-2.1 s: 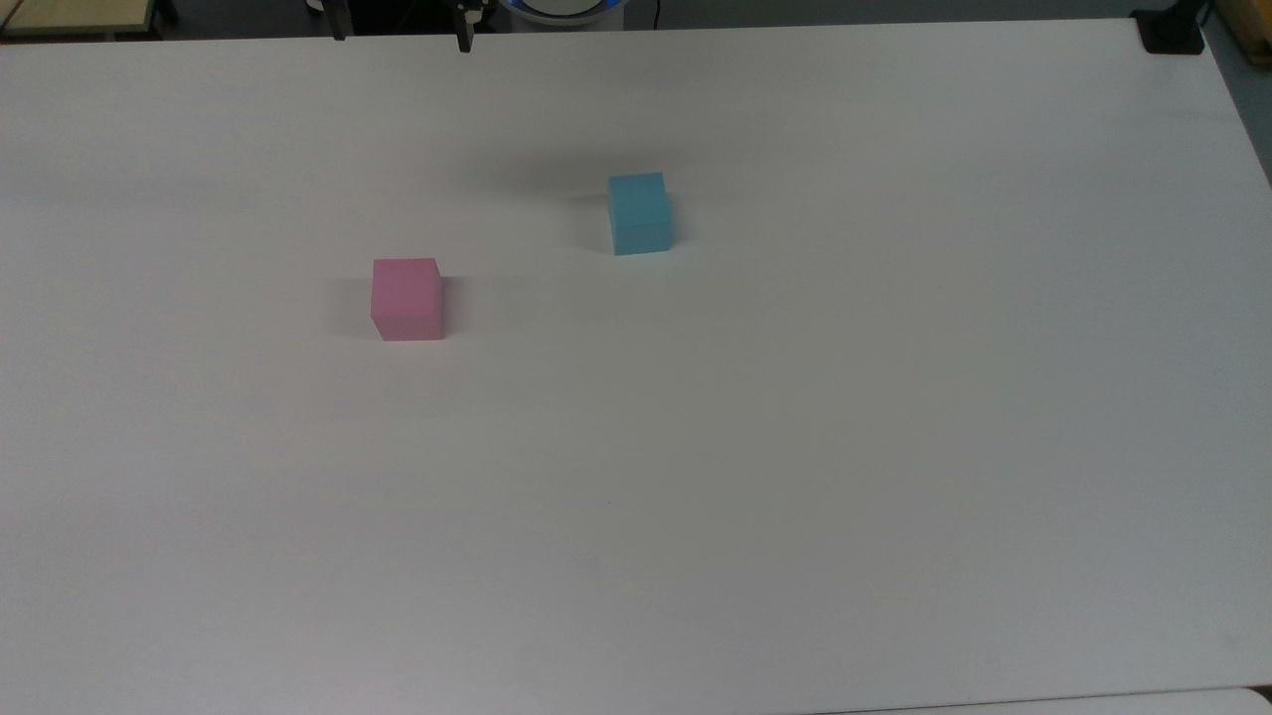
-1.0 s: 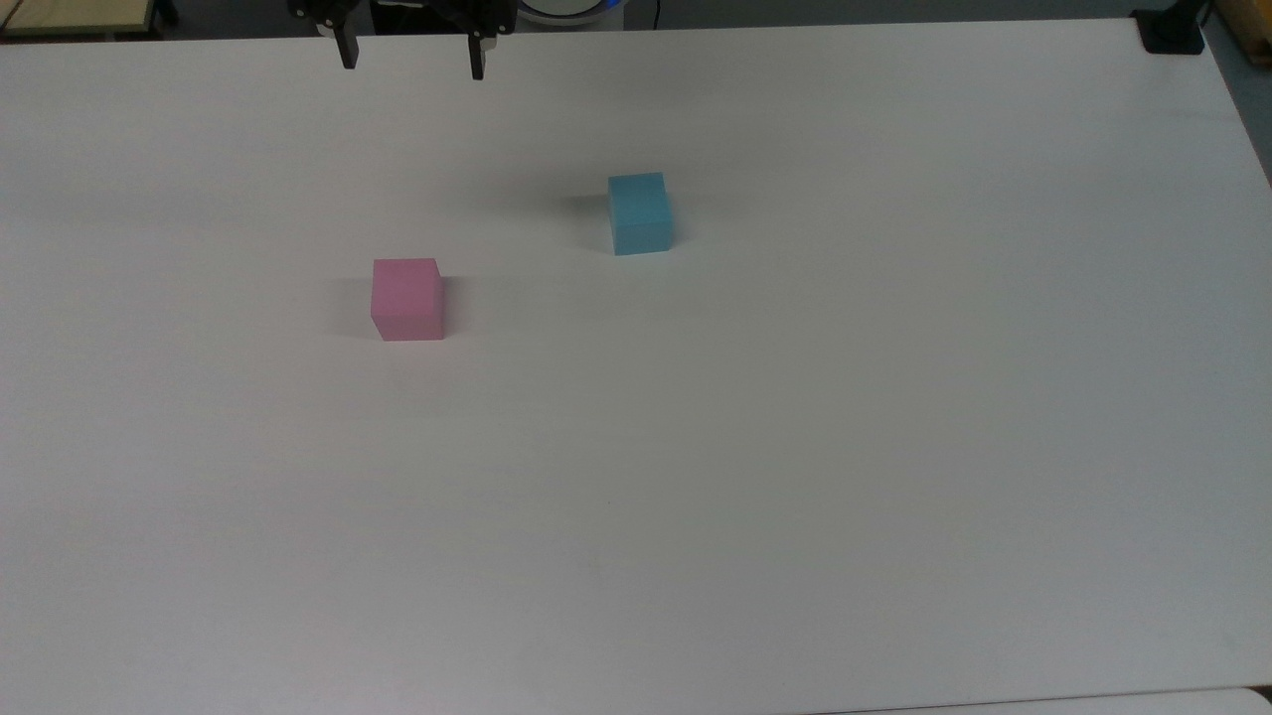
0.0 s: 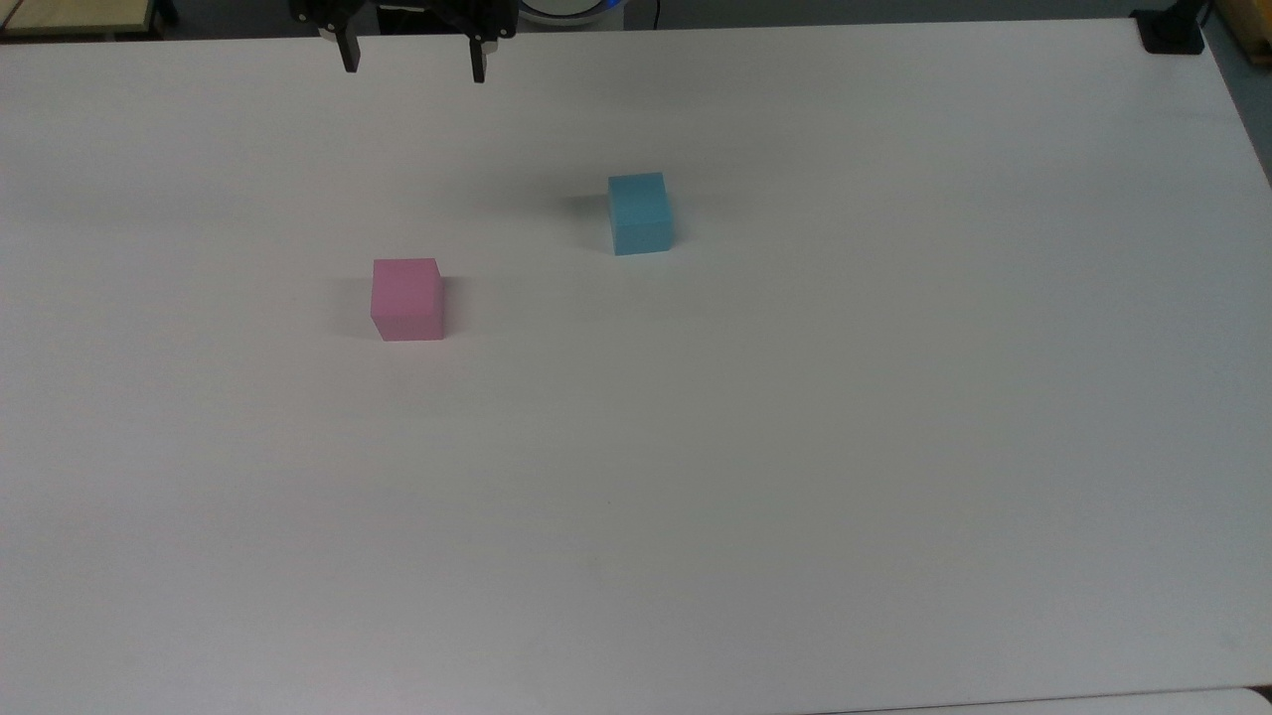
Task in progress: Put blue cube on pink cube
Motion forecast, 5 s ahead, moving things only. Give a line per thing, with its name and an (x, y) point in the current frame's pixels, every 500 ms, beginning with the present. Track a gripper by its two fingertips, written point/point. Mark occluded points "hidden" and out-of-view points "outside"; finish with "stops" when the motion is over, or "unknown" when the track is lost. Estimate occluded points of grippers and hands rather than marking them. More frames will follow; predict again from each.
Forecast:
gripper: (359, 64)/(474, 73) (383, 65)/(496, 70) (439, 53)/(544, 46) (457, 37)/(558, 27) (513, 75)/(607, 61) (529, 103)/(618, 91) (596, 169)/(679, 159) (606, 189)/(687, 178) (590, 205)/(671, 201) (599, 224)/(660, 224) (604, 225)/(653, 227)

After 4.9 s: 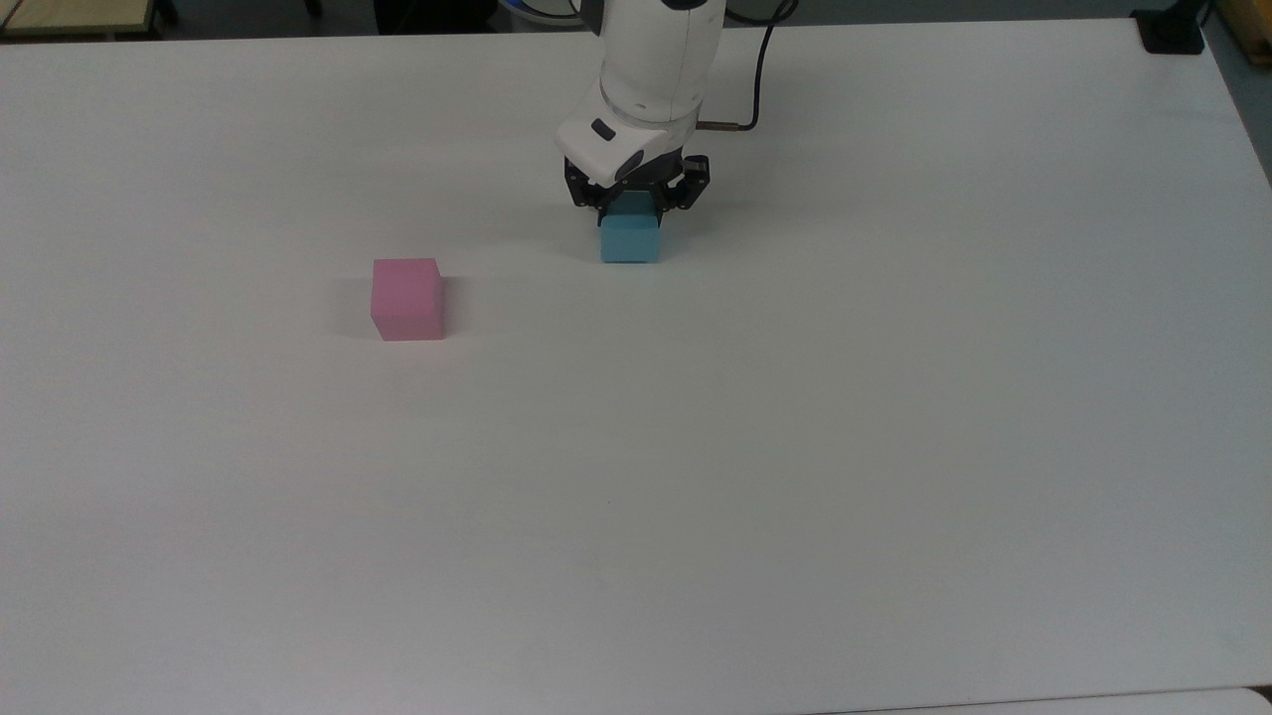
blue cube: (630, 222) (584, 201) (499, 138) (433, 152) (395, 208) (393, 238) (394, 256) (395, 263) stops
gripper: (606, 227)/(655, 228) (560, 199)/(614, 205) (471, 135)/(533, 135) (383, 140)/(447, 139) (356, 207)/(417, 206) (367, 241)/(424, 239) (367, 259)/(423, 258) (351, 261)/(422, 260) (334, 257)/(428, 255) (301, 186)/(401, 202) (286, 21)/(400, 39)

